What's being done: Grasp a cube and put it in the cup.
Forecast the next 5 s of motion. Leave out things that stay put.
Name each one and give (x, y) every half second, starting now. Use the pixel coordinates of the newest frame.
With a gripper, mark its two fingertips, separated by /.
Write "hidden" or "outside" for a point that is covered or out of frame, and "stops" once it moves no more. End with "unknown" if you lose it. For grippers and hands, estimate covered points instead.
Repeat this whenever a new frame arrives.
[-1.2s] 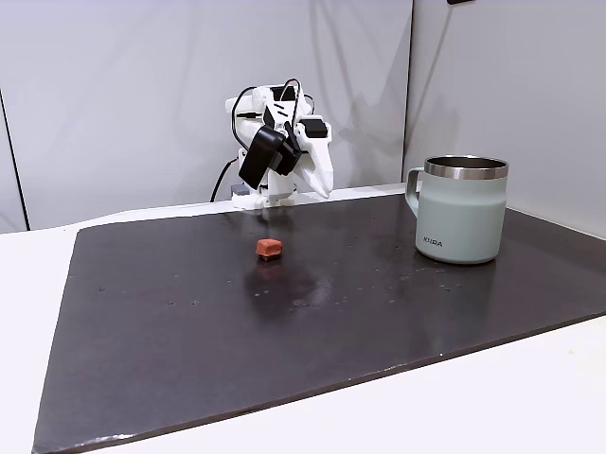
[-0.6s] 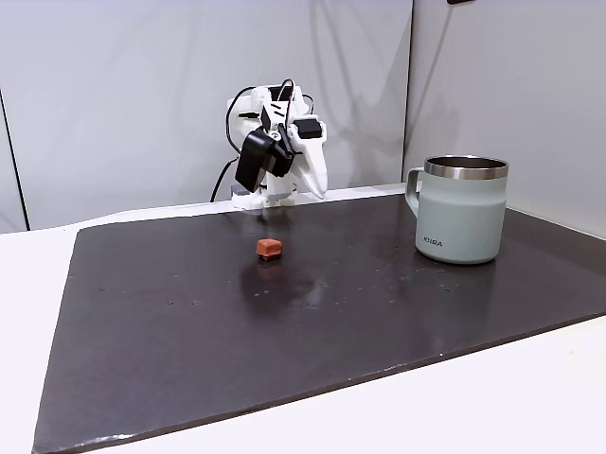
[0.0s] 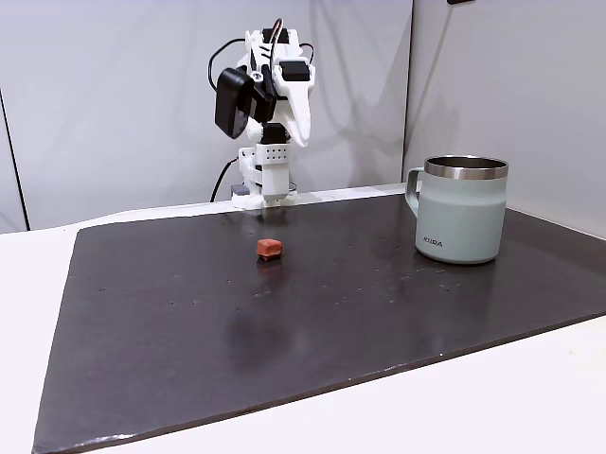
small red cube: (269, 249) (269, 249) (269, 249) (269, 249) (269, 249) (269, 249) (266, 248) (263, 247) (264, 223) (268, 160) (299, 108)
gripper: (297, 147)/(297, 147) (264, 149)/(264, 149) (258, 188)/(258, 188) (260, 194)/(260, 194) (263, 204)/(280, 210) (261, 226)/(278, 236) (250, 250)/(267, 261) (249, 256)/(259, 264) (250, 250)/(254, 253) (257, 163)/(261, 164) (272, 118)/(277, 115)

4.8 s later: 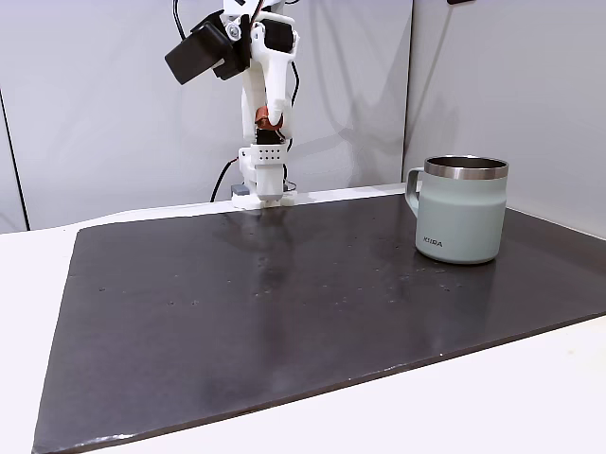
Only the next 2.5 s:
small red cube: (268, 118) (345, 92) (434, 103) (455, 114) hidden hidden
gripper: (256, 129)/(260, 127) (332, 106)/(337, 101) (421, 116)/(428, 111) (444, 128)/(451, 124) (440, 128)/(464, 114) (440, 128)/(463, 115)

